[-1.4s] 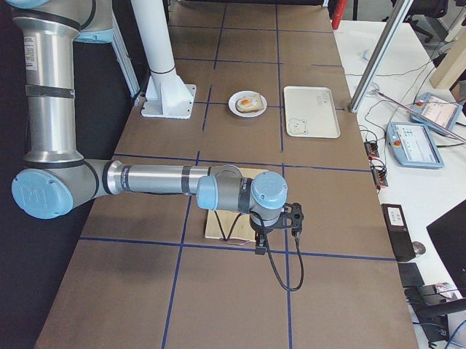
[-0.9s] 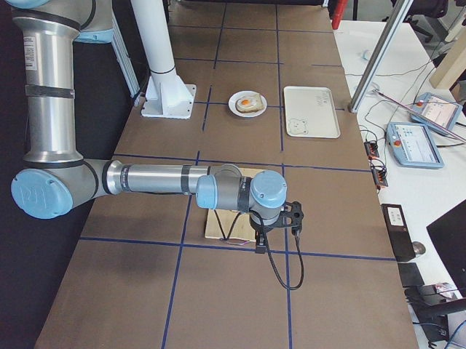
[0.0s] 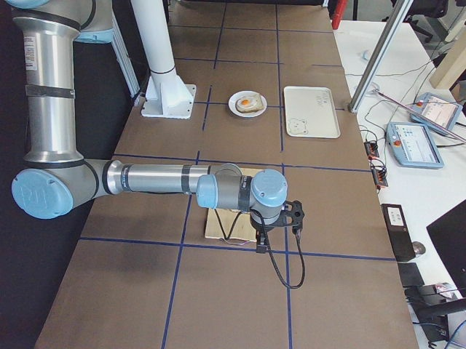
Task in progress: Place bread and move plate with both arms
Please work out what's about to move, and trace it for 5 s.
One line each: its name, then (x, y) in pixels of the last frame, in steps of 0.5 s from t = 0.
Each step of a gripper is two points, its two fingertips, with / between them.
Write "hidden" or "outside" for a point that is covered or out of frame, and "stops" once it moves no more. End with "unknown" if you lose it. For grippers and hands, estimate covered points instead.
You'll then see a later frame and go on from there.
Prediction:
robot's left gripper: outside outside outside (268, 2)/(265, 8) stops
robot's right gripper: (261, 219)/(260, 246) (264, 215)/(264, 241) (269, 206)/(269, 232) (267, 189)/(267, 213) (255, 187)/(252, 209) (244, 191)/(240, 211) (238, 196)/(236, 216) (241, 203)/(239, 222) stops

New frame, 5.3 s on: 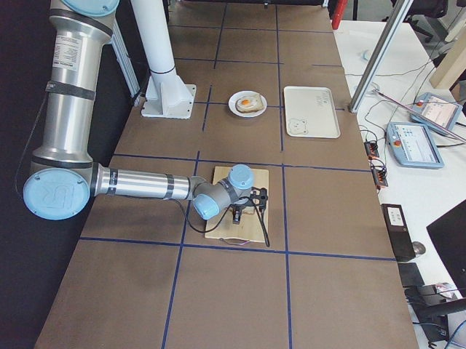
plain bread slice: (240, 201) (240, 201) (240, 201) (248, 179) (259, 147) (263, 124) (257, 111) (251, 99) stops
robot's right gripper: (238, 204)/(236, 220) (238, 208)/(237, 215) (237, 211)/(237, 212) (237, 197)/(237, 198) (250, 166)/(250, 167) (265, 110)/(265, 111) (258, 89)/(258, 90) (249, 95)/(249, 96) (249, 100)/(249, 101) stops

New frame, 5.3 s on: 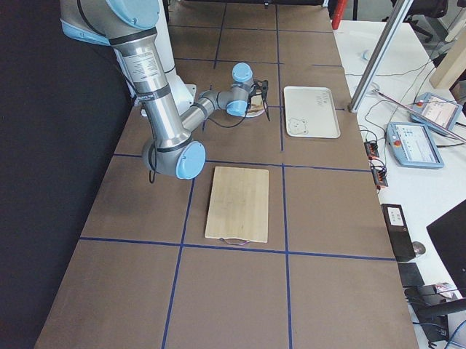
robot's left gripper: (268, 3)/(265, 9) (268, 13)/(266, 17) (268, 37)/(268, 41) (264, 60)/(265, 62) (259, 76)/(263, 76) (251, 85)/(253, 85) (248, 89)/(250, 89) (247, 92)/(248, 92) stops
robot's right gripper: (251, 97)/(250, 106) (264, 91)/(261, 107) (283, 99)/(282, 116) (283, 119)/(289, 132) (281, 122)/(288, 137) stops

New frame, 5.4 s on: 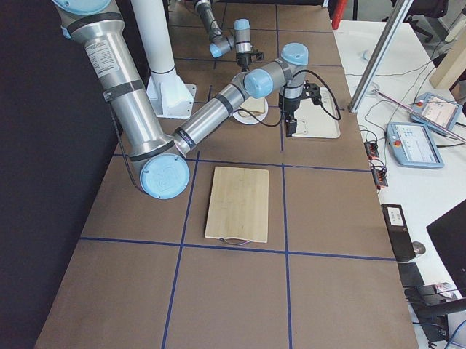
plain bread slice: (251, 104) (257, 100) (262, 97) (269, 94) (286, 97) (297, 99) (305, 102) (310, 104) stops
round white plate: (249, 109) (255, 105) (260, 102) (268, 99) (285, 102) (295, 105) (303, 108) (309, 110) stops
bread slice with fried egg: (250, 108) (256, 104) (261, 101) (268, 99) (286, 102) (296, 105) (304, 107) (309, 109) stops
robot's left gripper: (246, 91)/(246, 91) (246, 88)/(246, 88) (248, 85)/(249, 85) (260, 84)/(260, 83) (275, 91)/(275, 90) (285, 95)/(286, 94) (294, 96)/(294, 96) (295, 98)/(295, 98) (295, 100)/(299, 97) (295, 93)/(304, 89) (290, 74)/(298, 75)

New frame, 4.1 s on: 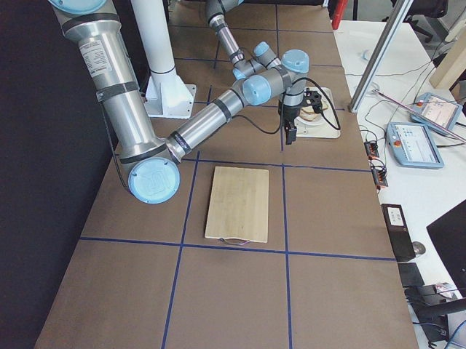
robot's left gripper: (296, 99)/(300, 96) (293, 88)/(302, 85) (289, 67)/(296, 69) (284, 39)/(286, 46) (279, 15)/(278, 22) (270, 1)/(268, 8) outside/(264, 5) outside/(261, 0) outside stops
robot's right gripper: (284, 127)/(288, 144) (283, 127)/(288, 144) (282, 128)/(287, 145) (277, 152)/(283, 171) (263, 190)/(267, 214) (256, 206)/(258, 231) (246, 224)/(248, 250) (249, 219)/(250, 245) (249, 219)/(251, 245) (246, 222)/(247, 249) (246, 225)/(246, 252)

